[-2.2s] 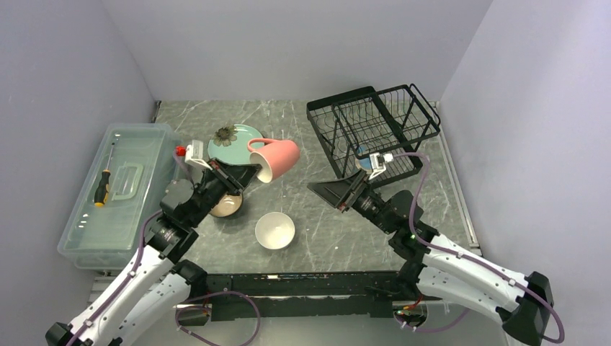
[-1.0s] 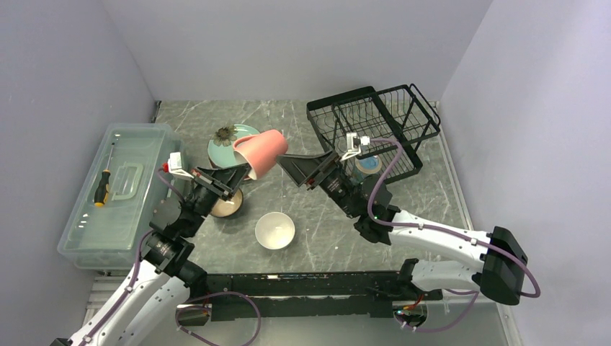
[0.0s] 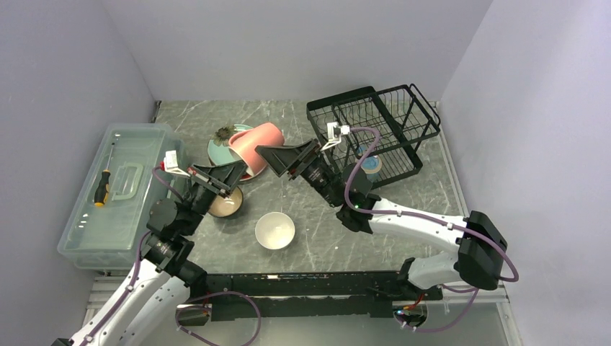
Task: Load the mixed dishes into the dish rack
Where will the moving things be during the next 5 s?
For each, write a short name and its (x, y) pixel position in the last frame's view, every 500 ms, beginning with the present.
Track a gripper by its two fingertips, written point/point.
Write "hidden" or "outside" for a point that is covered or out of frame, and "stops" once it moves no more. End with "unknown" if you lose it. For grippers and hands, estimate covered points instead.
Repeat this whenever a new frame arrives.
pink mug: (257, 148) (265, 147) (277, 154) (280, 160) (278, 163) (279, 166) (280, 167) (282, 169) (285, 173) (303, 170) (330, 180)
robot's left gripper: (248, 160)/(248, 160) (256, 154)/(256, 154) (268, 162)/(268, 162) (267, 164)/(267, 164) (269, 166)/(269, 166) (269, 168)/(269, 168) (271, 169)/(271, 169) (272, 168)/(271, 169) (271, 170)/(269, 173) (270, 178)/(268, 182) (273, 190)/(275, 193)
robot's right gripper: (256, 148)/(266, 147) (252, 147)/(260, 141) (258, 164)/(264, 151) (271, 175)/(273, 159) (275, 172)/(276, 154) (271, 170)/(271, 152) (269, 170)/(269, 152) (269, 169)/(269, 153) (272, 173)/(275, 158) (288, 170)/(299, 155) (311, 180)/(332, 167)

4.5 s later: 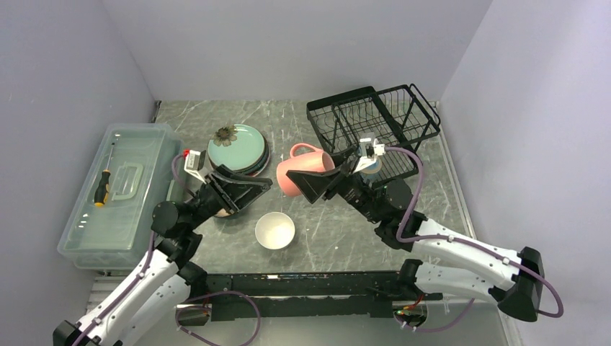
pink mug: (305, 170) (332, 181) (367, 189) (384, 190) (407, 187) stops
robot's left gripper: (270, 180)/(269, 184) (273, 191)/(275, 194) (273, 194)/(276, 197) (271, 200)/(273, 204) (276, 193)/(279, 196) (304, 164)/(308, 163) (334, 146)/(338, 143) (344, 140)/(349, 137) (353, 134)/(358, 131) stops
robot's right gripper: (289, 170)/(301, 156) (314, 181)/(336, 168) (348, 185)/(375, 176) (372, 177)/(401, 173) (396, 172)/(426, 175) stops

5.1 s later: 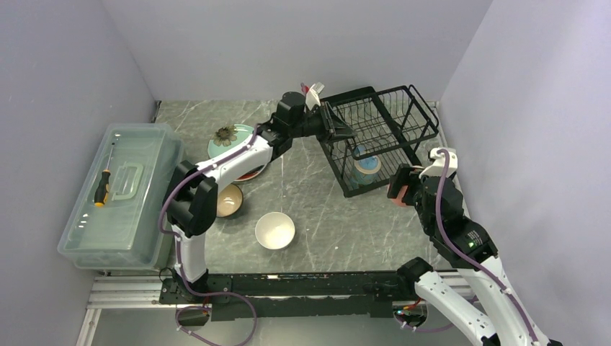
pink mug: (407, 189) (400, 194) (391, 197) (386, 193) (382, 188) (379, 184) (376, 183) (374, 181) (372, 179) (370, 176) (369, 173)
black wire dish rack: (369, 138) (363, 140) (354, 141) (350, 143) (347, 144) stops
blue mug: (365, 168) (351, 168) (341, 171) (336, 172) (333, 174) stops
robot's left gripper: (353, 134)/(355, 133) (337, 133)/(339, 132) (324, 134)/(326, 133) (315, 139)/(316, 138) (311, 140)/(315, 138) (306, 137)/(312, 135) (293, 145)/(300, 143) (272, 164)/(281, 164) (259, 190)/(268, 191) (251, 198)/(261, 201) (247, 204)/(257, 206)
robot's right gripper: (393, 175)/(422, 179) (385, 182)/(412, 183) (374, 188)/(400, 186) (363, 187)/(388, 185) (360, 178)/(385, 176) (361, 178)/(386, 176) (360, 177)/(384, 175) (358, 173)/(382, 171) (355, 169)/(379, 167) stops

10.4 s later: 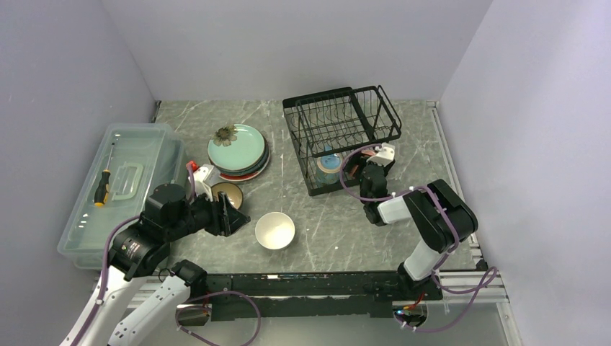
robot's right gripper: (351, 155)/(373, 160) (352, 155)/(376, 161) (355, 153)/(381, 159) (356, 156)/(382, 161) (356, 169)/(382, 172) (350, 176)/(375, 175) (335, 166)/(358, 161) (311, 141)/(332, 135) (300, 127)/(314, 123) (301, 129)/(313, 126) (304, 129)/(310, 127)

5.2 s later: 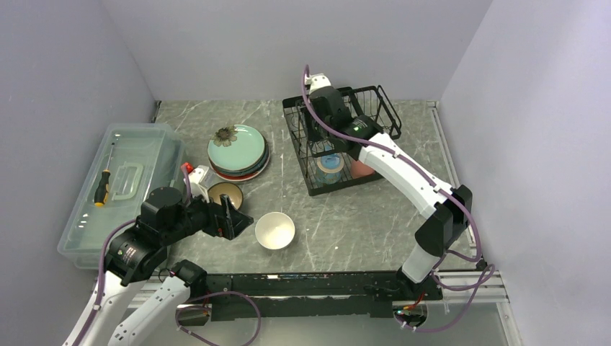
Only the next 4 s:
pink mug: (365, 162) (371, 167) (377, 172) (383, 177) stops
black wire dish rack: (340, 138) (343, 143) (346, 148) (349, 154) stops
blue mug: (328, 167) (338, 175) (347, 184) (356, 192) stops
robot's right gripper: (306, 129)/(308, 128) (309, 131)/(309, 131) (321, 143)/(321, 143) (339, 160)/(339, 160) (341, 163)/(345, 162) (339, 146)/(354, 141) (318, 156)/(334, 148) (306, 186)/(321, 177) (317, 209)/(333, 202)

